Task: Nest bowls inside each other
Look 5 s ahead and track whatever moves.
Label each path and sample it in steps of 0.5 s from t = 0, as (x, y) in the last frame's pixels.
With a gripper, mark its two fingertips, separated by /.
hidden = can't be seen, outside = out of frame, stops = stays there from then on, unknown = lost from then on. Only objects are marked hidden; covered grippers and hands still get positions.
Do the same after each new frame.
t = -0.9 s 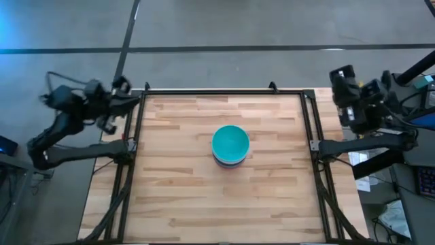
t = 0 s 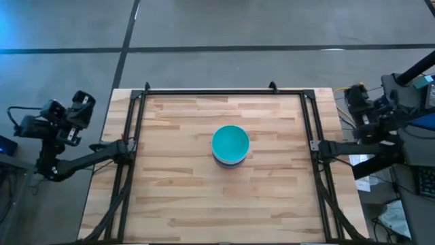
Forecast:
robot's left gripper: (103, 102)/(103, 102) (120, 105)/(120, 105) (157, 124)/(157, 124) (164, 127)/(164, 127) (163, 131)/(163, 131) (168, 145)/(168, 145) (172, 150)/(172, 150) (174, 152)/(174, 152) stops
robot's right gripper: (353, 86)/(353, 86) (342, 88)/(342, 88) (302, 113)/(302, 113) (296, 115)/(296, 115) (299, 111)/(299, 111) (295, 113)/(295, 113) (280, 132)/(280, 132) (273, 146)/(273, 146) stops

